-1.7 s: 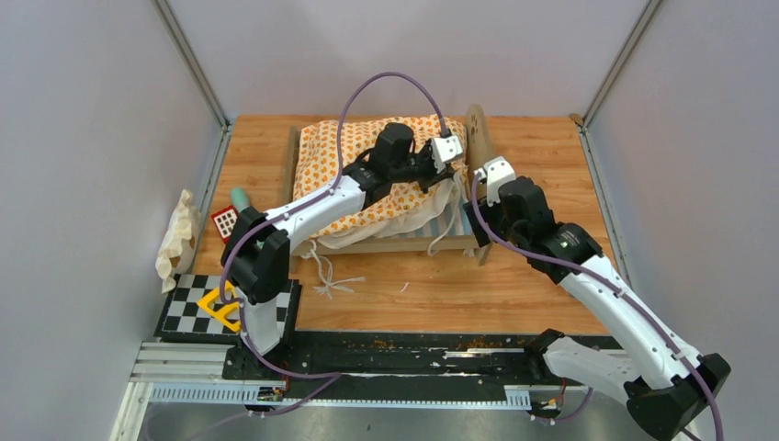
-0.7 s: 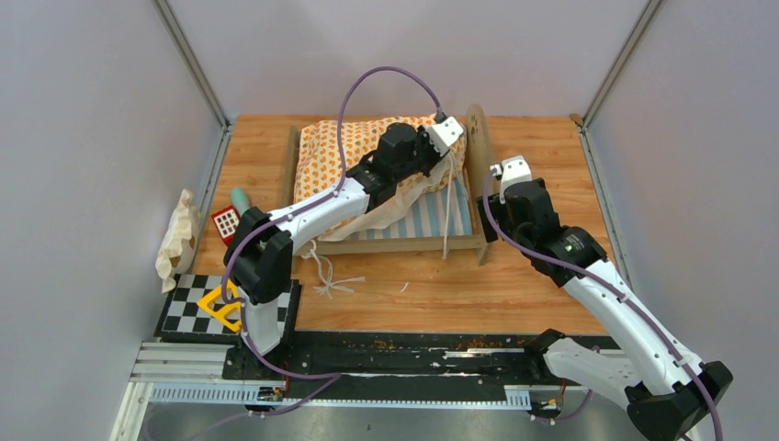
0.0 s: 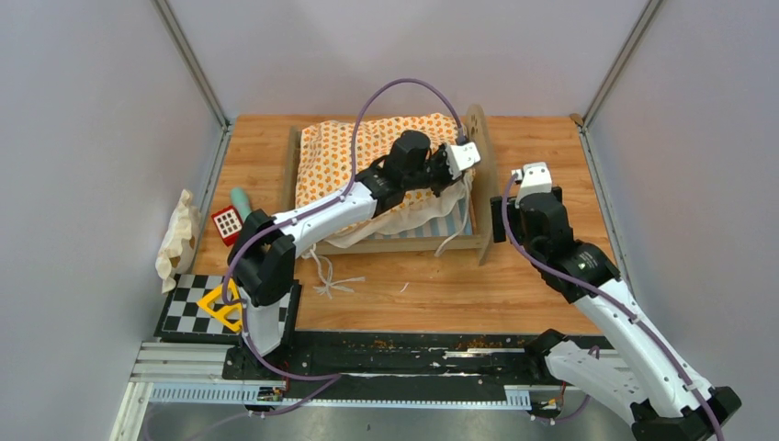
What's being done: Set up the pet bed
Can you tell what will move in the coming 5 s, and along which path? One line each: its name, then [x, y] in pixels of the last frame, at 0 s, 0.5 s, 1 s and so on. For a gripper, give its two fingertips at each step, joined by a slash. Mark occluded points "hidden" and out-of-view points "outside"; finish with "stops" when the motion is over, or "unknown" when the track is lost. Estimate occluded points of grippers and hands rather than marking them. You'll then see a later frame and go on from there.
orange patterned cushion with white ties: [380, 178] [381, 179] [382, 180] [383, 181] [385, 182] [387, 183] [388, 185] [387, 188] [386, 188] [387, 184] [396, 166]
robot's left gripper: [465, 175]/[465, 175] [467, 195]/[467, 196] [463, 182]/[470, 213] [440, 174]/[455, 208] [374, 212]/[401, 235] [368, 276]/[395, 299] [404, 233]/[436, 257] [415, 193]/[454, 209] [476, 189]/[515, 203] [495, 211]/[517, 217] [492, 209]/[495, 210]
robot's right gripper: [501, 218]/[537, 213] [507, 219]/[544, 216] [503, 222]/[540, 221] [492, 210]/[526, 209] [486, 193]/[503, 192] [493, 191]/[497, 191] [492, 202]/[497, 202] [484, 184]/[516, 186] [629, 194]/[666, 214] [630, 215]/[667, 235] [592, 223]/[627, 238]

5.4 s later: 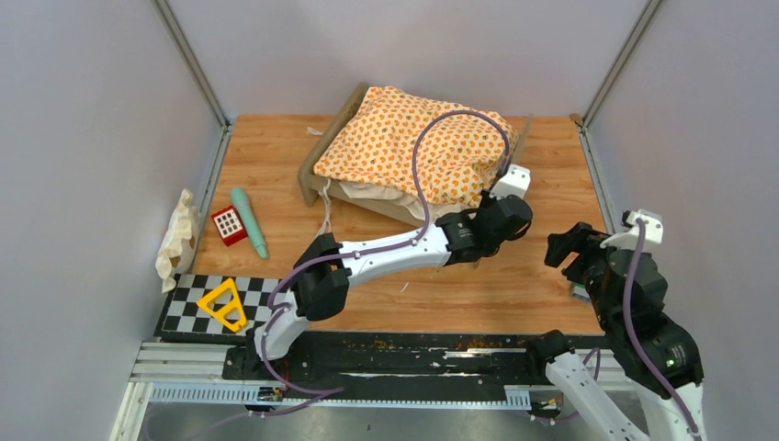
wooden pet bed frame: [414, 168] [403, 163] [397, 160] [396, 158] [395, 157] [393, 155] [392, 155] [390, 156] [388, 157] [394, 159] [398, 161]
orange patterned cushion with white ties: [413, 151] [402, 141] [392, 136] [388, 133] [386, 130] [383, 127] [381, 128] [380, 129] [379, 130] [385, 132] [391, 136]
robot's left gripper: [496, 206]/[500, 208] [478, 196]/[482, 198] [467, 187]/[471, 189] [464, 182]/[468, 184] [461, 171]/[465, 174] [460, 170]/[464, 172] [459, 168]/[463, 170] [459, 168]/[463, 171] [452, 185]/[455, 187] [467, 184]/[471, 187] [471, 190]/[477, 193]
robot's right gripper: [552, 235]/[584, 245] [516, 248]/[542, 255] [479, 257]/[501, 261] [458, 252]/[479, 247] [440, 252]/[459, 240] [430, 236]/[443, 228] [424, 252]/[425, 251] [409, 272]/[409, 271] [407, 265]/[408, 264] [413, 280]/[413, 279] [421, 274]/[422, 273]

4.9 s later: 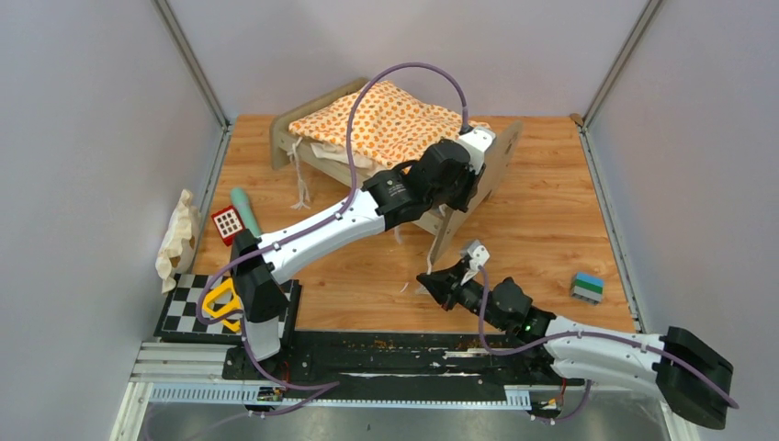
wooden pet bed frame: [397, 160] [403, 168] [407, 172] [407, 172] [407, 172] [414, 169] [421, 166] stops
orange patterned cushion with white ties: [388, 133] [401, 151] [404, 160] [405, 162] [405, 162] [413, 158] [420, 154] stops
robot's left gripper: [470, 187]/[475, 190] [472, 226]/[479, 232] [469, 232]/[481, 245] [435, 232]/[452, 260] [377, 268]/[393, 285] [379, 258]/[402, 278] [415, 246]/[437, 267] [435, 237]/[458, 256] [448, 255]/[448, 255] [444, 275]/[444, 275] [438, 291]/[438, 291]
robot's right gripper: [417, 276]/[418, 275] [431, 282]/[431, 282] [437, 291]/[438, 290] [442, 281]/[443, 281] [441, 276]/[442, 276] [473, 245]/[474, 245] [468, 243]/[469, 243] [467, 259]/[469, 259] [466, 266]/[467, 266] [463, 283]/[464, 283] [462, 290]/[463, 290]

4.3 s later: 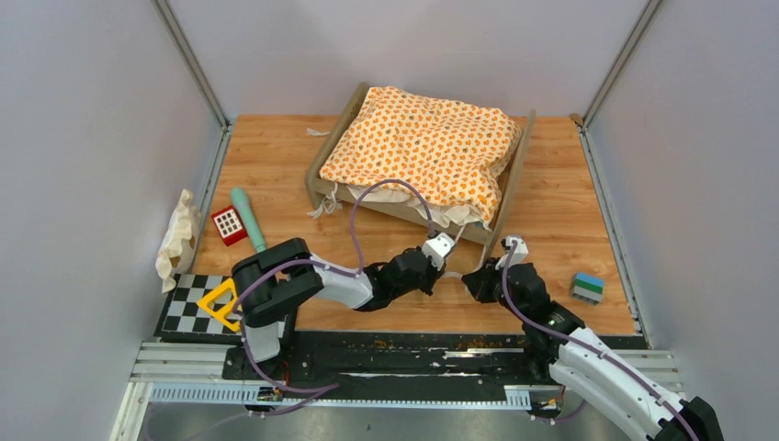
robot's left gripper: [444, 271]/[444, 271] [441, 285]/[441, 285] [433, 296]/[433, 296] [423, 302]/[423, 302] [419, 296]/[419, 296] [412, 296]/[412, 296] [404, 279]/[404, 279] [406, 295]/[406, 295] [418, 298]/[418, 298] [423, 293]/[423, 293] [435, 283]/[435, 283]
robot's right gripper: [463, 278]/[464, 278] [462, 289]/[463, 289] [463, 291]/[464, 291] [462, 290]/[464, 290] [444, 294]/[445, 294] [443, 293]/[444, 293] [427, 269]/[428, 270] [456, 294]/[472, 300] [469, 277]/[499, 288] [484, 272]/[517, 285] [486, 263]/[519, 273]

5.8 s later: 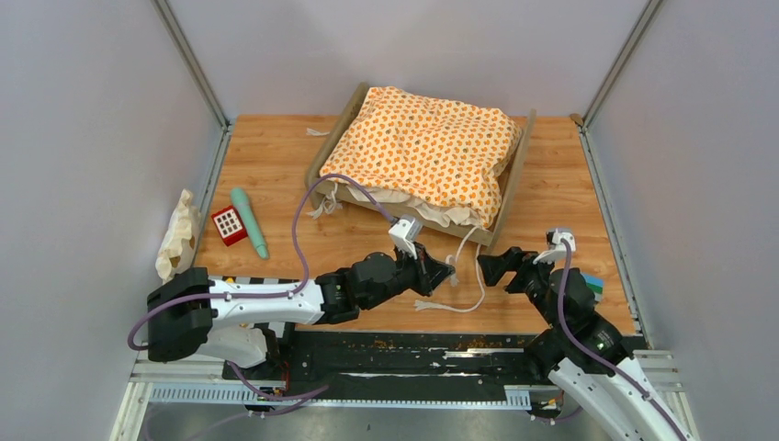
robot's left gripper: [454, 268]/[454, 268] [451, 255]/[451, 255] [436, 241]/[436, 241] [429, 237]/[429, 237] [431, 240]/[431, 240] [437, 246]/[437, 246] [447, 256]/[447, 256] [461, 274]/[461, 274] [450, 288]/[454, 288] [443, 270]/[465, 273] [453, 258]/[475, 262]
robot's right gripper: [478, 257]/[507, 257] [459, 264]/[486, 254] [434, 286]/[457, 264] [431, 284]/[453, 259] [424, 272]/[449, 248] [431, 255]/[436, 251] [453, 266]/[454, 265] [471, 286]/[472, 286] [489, 304]/[490, 304] [479, 307]/[480, 307] [471, 313]/[472, 313]

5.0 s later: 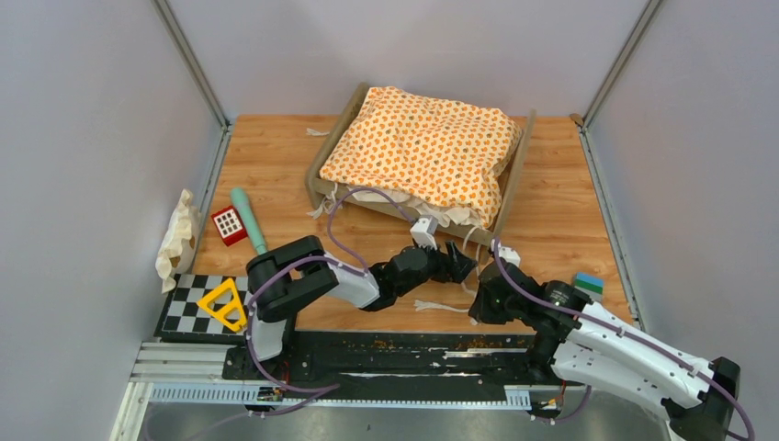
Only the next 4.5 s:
robot's left gripper: [454, 258]/[476, 261] [463, 262]/[463, 262] [447, 265]/[447, 265] [444, 267]/[444, 267] [444, 268]/[444, 268] [442, 263]/[451, 267] [389, 252]/[403, 256] [351, 245]/[368, 246] [346, 246]/[364, 248] [342, 249]/[361, 250]
robot's right gripper: [471, 313]/[472, 313] [475, 313]/[476, 314] [476, 321]/[491, 322] [472, 307]/[494, 309] [483, 309]/[505, 312] [449, 303]/[468, 297] [426, 303]/[437, 283] [431, 241]/[452, 226] [494, 176]/[523, 181] [506, 181]/[514, 182]

